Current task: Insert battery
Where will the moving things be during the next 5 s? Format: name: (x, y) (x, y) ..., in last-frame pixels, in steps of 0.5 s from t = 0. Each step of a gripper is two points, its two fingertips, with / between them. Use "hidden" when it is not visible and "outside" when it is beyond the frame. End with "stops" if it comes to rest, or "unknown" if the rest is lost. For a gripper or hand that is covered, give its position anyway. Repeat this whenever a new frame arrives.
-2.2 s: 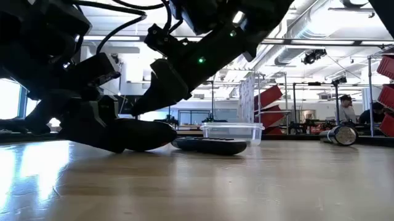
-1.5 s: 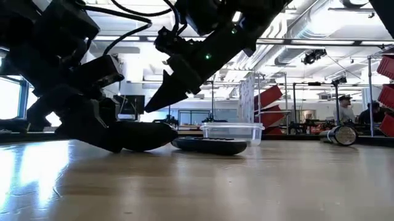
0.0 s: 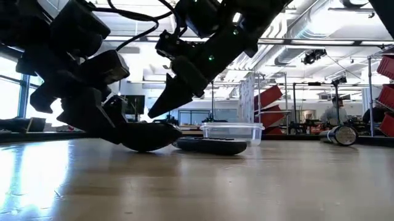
black computer mouse: (148, 136) (149, 136) (150, 136) (154, 136) (154, 136) (155, 136) (155, 135) (154, 134) (157, 134) (160, 135) (160, 137)
left gripper: (119, 143)/(133, 136) (119, 141)/(134, 135) (126, 138)/(139, 132) (131, 141)/(140, 133) (130, 138)/(141, 131) (130, 136)/(141, 130) (130, 136)/(142, 129) (130, 134)/(142, 127) (131, 136)/(142, 129) (132, 141)/(142, 133) (126, 144)/(139, 136)
right gripper: (149, 117)/(152, 116) (149, 117)/(152, 116) (149, 117)/(152, 116) (149, 118)/(152, 116) (149, 119)/(152, 118) (148, 121)/(152, 121) (148, 123)/(152, 123) (150, 123)/(154, 122) (150, 124)/(154, 123) (148, 111)/(152, 111) (146, 96)/(150, 96)

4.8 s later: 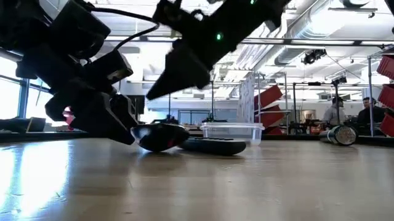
black computer mouse: (159, 137) (161, 138) (164, 138) (163, 138) (162, 137) (151, 127) (143, 112) (139, 100) (141, 111) (147, 117) (132, 131)
left gripper: (132, 143)/(142, 135) (118, 144)/(135, 136) (119, 144)/(136, 136) (115, 144)/(133, 133) (134, 127)/(151, 104) (117, 148)/(146, 110) (126, 135)/(143, 95) (128, 122)/(128, 84) (133, 127)/(137, 92) (137, 128)/(145, 102) (116, 139)/(135, 126)
right gripper: (147, 98)/(150, 98) (145, 93)/(150, 93) (150, 130)/(155, 130) (155, 139)/(162, 136) (155, 140)/(165, 135) (140, 125)/(173, 130) (132, 104)/(166, 118) (126, 88)/(164, 109) (136, 85)/(153, 93) (134, 93)/(138, 93) (132, 128)/(144, 127)

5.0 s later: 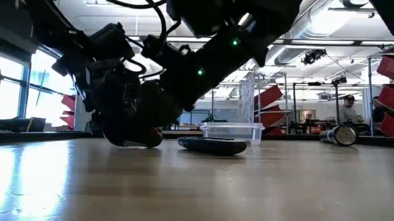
black computer mouse: (132, 131) (134, 133) (135, 133) (137, 136) (140, 138) (143, 139) stops
black remote control: (212, 145) (212, 145) (212, 145) (212, 145) (209, 145) (203, 145) stops
left gripper: (116, 139)/(135, 126) (115, 139)/(130, 127) (122, 140)/(131, 129) (125, 134)/(132, 128) (128, 131)/(134, 128) (127, 129)/(135, 128) (134, 112)/(140, 116) (156, 81)/(160, 92) (178, 50)/(180, 67) (182, 46)/(184, 64) (182, 48)/(183, 66)
right gripper: (132, 128)/(144, 127) (132, 129)/(144, 128) (175, 108)/(180, 109) (228, 125)/(224, 115) (246, 140)/(240, 124) (227, 137)/(224, 124) (240, 115)/(240, 106) (270, 105)/(280, 97) (300, 95)/(319, 87) (317, 122)/(343, 117) (322, 144)/(353, 141)

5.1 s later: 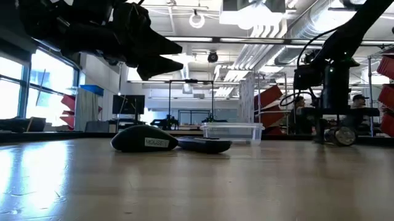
black flashlight: (338, 136) (340, 136) (316, 115) (276, 59) (254, 26) (252, 28) (260, 49) (268, 70) (283, 82) stops
left gripper: (182, 48)/(183, 66) (183, 48)/(183, 65) (193, 52)/(194, 68) (235, 48)/(229, 65) (258, 47)/(248, 59) (262, 48)/(253, 54) (277, 68)/(267, 71) (292, 87)/(280, 88) (309, 100)/(296, 100) (308, 103)/(296, 102) (305, 106)/(293, 104)
right gripper: (321, 144)/(352, 141) (323, 142)/(340, 140) (300, 122)/(315, 118) (263, 58)/(273, 54) (241, 23)/(250, 19) (235, 16)/(244, 10) outside outside (285, 8)/(295, 5) (278, 9)/(289, 13) (273, 8)/(289, 14)

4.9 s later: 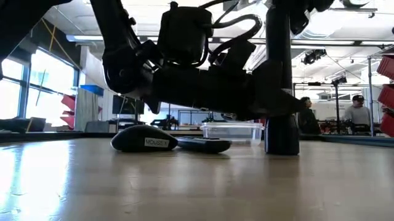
black flashlight: (280, 81) (281, 81) (286, 78) (297, 63) (307, 43) (304, 54) (299, 76) (294, 81) (292, 85) (295, 84) (297, 83)
left gripper: (305, 106)/(293, 104) (305, 106)/(293, 104) (313, 104)/(300, 103) (325, 88)/(313, 90) (333, 58)/(329, 68) (326, 73)/(317, 79) (319, 101)/(306, 100) (311, 106)/(299, 103) (307, 109)/(295, 105) (311, 107)/(297, 104) (314, 106)/(299, 104)
right gripper: (275, 7)/(289, 14) (268, 10)/(288, 15) (273, 4)/(292, 8) (283, 0)/(302, 0) outside outside outside outside (300, 24)/(318, 27) (304, 20)/(324, 21) (306, 17)/(327, 17)

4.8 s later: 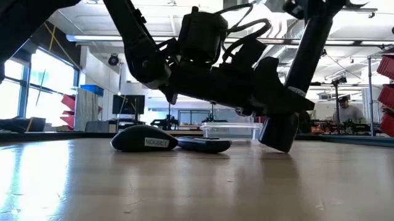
black flashlight: (297, 83) (297, 83) (296, 83) (295, 83) (296, 83) (296, 82) (295, 82) (295, 81) (294, 83) (292, 85) (289, 87)
left gripper: (314, 106)/(299, 104) (314, 106)/(299, 104) (314, 106)/(299, 104) (313, 106)/(299, 104) (314, 105)/(299, 103) (314, 105)/(299, 103) (314, 105)/(299, 103) (314, 106)/(299, 104) (312, 106)/(298, 104) (310, 106)/(296, 104) (305, 107)/(292, 104)
right gripper: (307, 18)/(328, 17) (305, 15)/(326, 16) (302, 13)/(324, 15) (299, 10)/(321, 14) (301, 19)/(325, 24) (301, 19)/(325, 24) (299, 18)/(323, 21) (298, 16)/(321, 18) (298, 21)/(321, 22) (299, 27)/(322, 27) (295, 27)/(318, 33)

